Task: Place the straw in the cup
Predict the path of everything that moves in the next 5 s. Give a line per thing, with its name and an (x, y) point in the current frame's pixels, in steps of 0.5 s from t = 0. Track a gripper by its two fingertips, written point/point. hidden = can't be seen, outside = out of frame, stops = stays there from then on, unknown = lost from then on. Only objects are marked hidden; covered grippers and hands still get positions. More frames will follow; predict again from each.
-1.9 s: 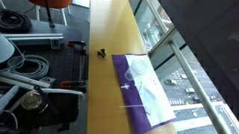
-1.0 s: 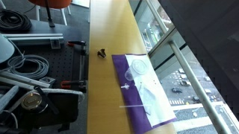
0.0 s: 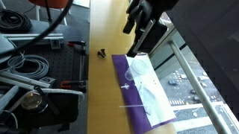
clear plastic straw: (136, 106) (136, 106) (136, 106) (136, 106) (136, 106) (135, 105) (135, 104) (135, 99) (131, 81) (128, 62) (126, 48)
gripper: (130, 55)/(126, 34) (143, 83)/(137, 64) (145, 104)/(140, 84) (145, 117)/(140, 97) (143, 118)/(139, 99) (141, 117)/(137, 99) (138, 111)/(136, 101) (137, 103)/(137, 103) (136, 100)/(136, 100) (133, 79)/(133, 79) (129, 47)/(129, 47)

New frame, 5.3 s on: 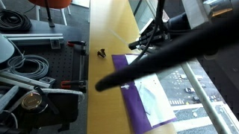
clear plastic straw: (125, 42) (129, 43) (133, 43) (136, 43) (133, 45) (132, 48) (134, 48) (133, 51) (132, 53) (133, 53) (134, 53)
gripper: (130, 48)/(130, 48) (133, 46)/(133, 46) (136, 48)/(136, 48) (137, 48)/(137, 47) (131, 50)/(131, 50) (131, 51)/(131, 51) (133, 52)/(133, 52) (132, 56)/(132, 56) (130, 57)/(130, 57) (132, 58)/(132, 58) (133, 56)/(133, 56)

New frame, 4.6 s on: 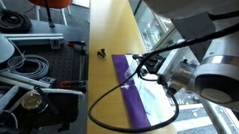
clear plastic straw: (134, 53) (134, 53) (133, 53) (134, 52) (136, 54) (137, 54) (138, 47) (137, 41) (135, 40) (133, 43) (133, 47)
gripper: (132, 58)/(133, 57) (133, 56)/(133, 56) (132, 58)/(132, 58) (133, 56)/(133, 56) (135, 58)/(135, 58) (136, 58)/(136, 58) (138, 48)/(138, 48) (137, 43)/(138, 43) (136, 41)/(136, 41) (132, 48)/(132, 48) (132, 52)/(132, 52)

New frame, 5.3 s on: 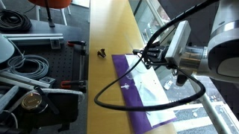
clear plastic straw: (133, 48) (132, 48) (132, 49) (133, 50) (133, 51) (133, 52) (132, 53) (132, 55) stops
gripper: (133, 53)/(133, 53) (131, 54)/(131, 53) (131, 53)/(131, 53) (133, 53)/(133, 53) (133, 54)/(134, 54) (132, 55)/(132, 55) (131, 56)/(131, 56) (132, 58)/(132, 58) (131, 62)/(135, 56) (134, 63)/(141, 49) (137, 55)/(143, 40)

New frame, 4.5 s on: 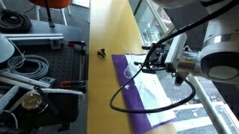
gripper: (134, 63)/(141, 49) (138, 54)/(143, 40) (140, 46)/(142, 30) (136, 41)/(133, 25) (133, 48)/(124, 33) (122, 45)/(108, 32) (130, 47)/(110, 38) (137, 45)/(118, 40) (137, 46)/(118, 42) (139, 48)/(120, 44) (140, 48)/(122, 45)

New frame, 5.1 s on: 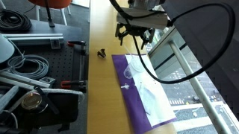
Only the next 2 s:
clear plastic straw: (132, 56) (134, 64) (135, 64) stops
gripper: (141, 49)/(122, 45) (147, 48)/(128, 45) (157, 48)/(137, 45) (163, 48)/(143, 45) (165, 46)/(145, 40)

